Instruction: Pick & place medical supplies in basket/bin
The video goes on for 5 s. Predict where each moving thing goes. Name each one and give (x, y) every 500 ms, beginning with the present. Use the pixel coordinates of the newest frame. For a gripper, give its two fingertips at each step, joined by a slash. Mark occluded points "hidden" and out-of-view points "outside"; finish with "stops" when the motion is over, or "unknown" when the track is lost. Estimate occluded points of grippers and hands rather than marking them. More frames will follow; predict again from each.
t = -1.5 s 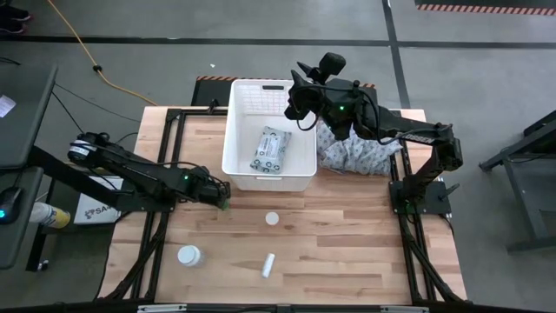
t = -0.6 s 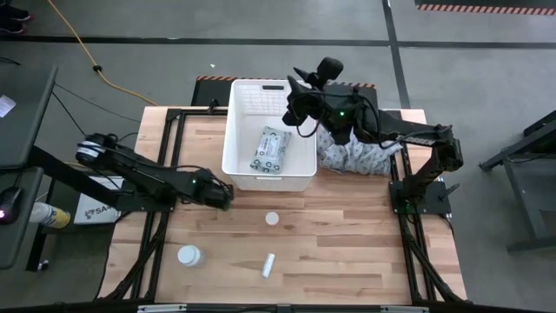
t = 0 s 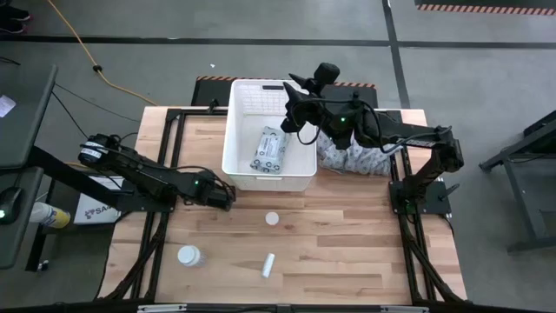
green bottle: hidden hidden hidden hidden hidden hidden hidden (231, 232) (238, 223) (241, 202) (244, 181)
robot's left gripper: (212, 200)/(223, 199) (210, 206)/(221, 205) (212, 208)/(218, 208) (213, 213)/(219, 212) (217, 215)/(223, 215) (222, 219)/(228, 220) (226, 227)/(232, 228) (232, 233)/(237, 235) (240, 226)/(245, 227) (246, 210)/(250, 212) (246, 180)/(250, 183)
robot's right gripper: (285, 82)/(289, 75) (285, 82)/(289, 75) (285, 82)/(289, 75) (285, 82)/(289, 75) (285, 83)/(289, 75) (285, 82)/(289, 75) (286, 82)/(290, 75) (289, 80)/(293, 73) (301, 72)/(305, 65) (313, 64)/(318, 58) (322, 70)/(326, 64)

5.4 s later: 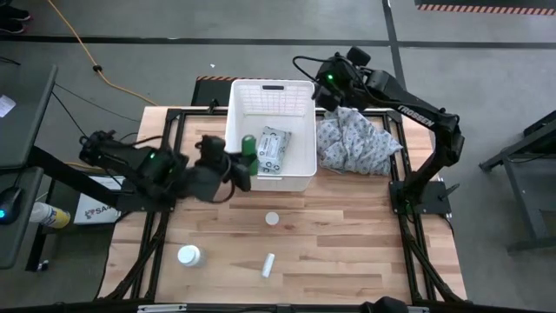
green bottle: (249, 155) (251, 127) (253, 109) (257, 96) (255, 101) (257, 109) hidden hidden hidden hidden hidden
robot's left gripper: (252, 153)/(257, 155) (253, 126)/(259, 128) (247, 100)/(253, 102) (257, 90)/(262, 92) (255, 99)/(261, 101) (259, 104)/(264, 106) (266, 111)/(271, 113) (273, 121)/(278, 124) (275, 126)/(279, 129) stops
robot's right gripper: (332, 76)/(336, 70) (333, 96)/(337, 90) (343, 103)/(347, 97) stops

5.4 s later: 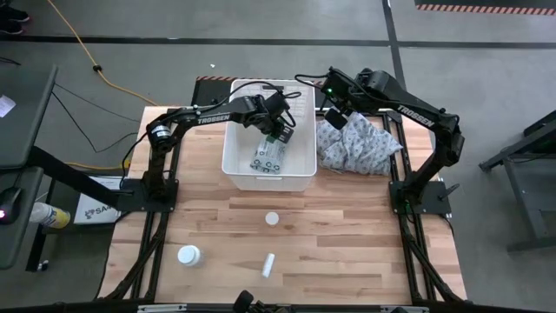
robot's left gripper: (274, 128)/(280, 131) (274, 128)/(280, 131) (274, 127)/(281, 131) (276, 126)/(289, 134) (284, 124)/(296, 134) (277, 109)/(290, 124) (266, 115)/(280, 131) (257, 134)/(272, 151) (250, 171)/(267, 187) (241, 203)/(256, 220) (228, 235)/(241, 256)
robot's right gripper: (345, 101)/(349, 96) (345, 101)/(349, 96) (345, 101)/(349, 96) (345, 101)/(349, 96) (345, 101)/(349, 96) (349, 103)/(353, 98) (354, 107)/(358, 101) (352, 111)/(355, 105) (352, 108)/(357, 102) (346, 123)/(350, 117) (333, 152)/(337, 146)

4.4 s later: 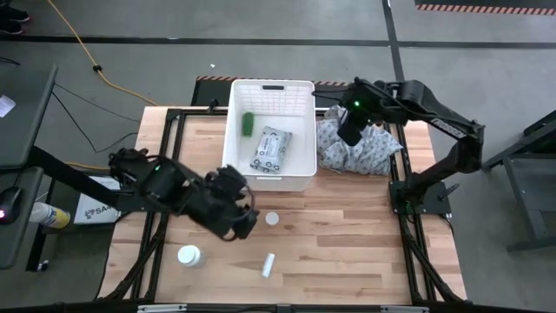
robot's left gripper: (244, 197)/(259, 214) (232, 229)/(245, 250) (213, 254)/(226, 273) (195, 265)/(212, 281) (186, 262)/(204, 276) (176, 248)/(194, 260) (171, 245)/(189, 258) (173, 243)/(191, 258) (176, 246)/(194, 261) stops
robot's right gripper: (347, 118)/(352, 113) (336, 146)/(340, 140) (320, 169)/(323, 162) (317, 174)/(319, 167) (314, 180)/(316, 173) stops

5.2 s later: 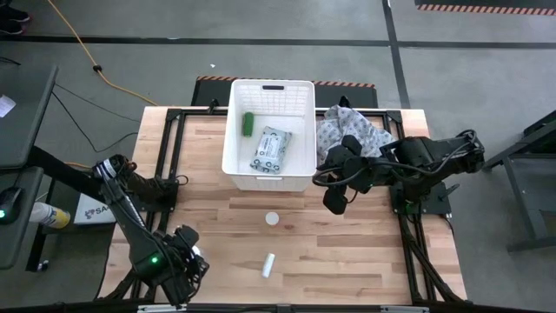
white pill bottle: (191, 256) (191, 256) (191, 256) (191, 256) (192, 256) (193, 255) (197, 253) (210, 247) (232, 221) (252, 176) (257, 141)
robot's left gripper: (176, 248)/(195, 261) (179, 249)/(197, 262) (177, 251)/(196, 263) (179, 252)/(194, 263) (179, 252)/(194, 262) (181, 251)/(196, 261) (187, 249)/(201, 258) (196, 246)/(210, 256) (212, 225)/(225, 237) (236, 156)/(251, 170) (239, 108)/(256, 120)
robot's right gripper: (314, 177)/(316, 170) (314, 176)/(316, 168) (313, 175)/(316, 168) (313, 174)/(316, 167) (312, 174)/(315, 167) (311, 174)/(314, 167) (311, 174)/(314, 167) (311, 173)/(314, 166) (311, 167)/(314, 160) (311, 165)/(314, 157) (322, 143)/(326, 135)

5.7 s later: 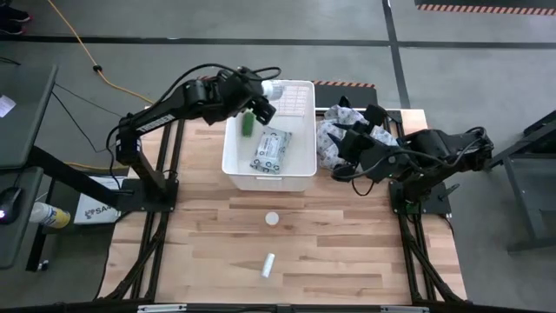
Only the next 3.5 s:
white pill bottle: (264, 91) (277, 94) (282, 104) (286, 116) (288, 123) stops
robot's left gripper: (250, 84)/(266, 96) (265, 86)/(279, 98) (270, 95)/(282, 106) (277, 107)/(289, 117) (280, 114)/(292, 125) (280, 114)/(292, 124) (276, 116)/(288, 126) (272, 105)/(284, 117)

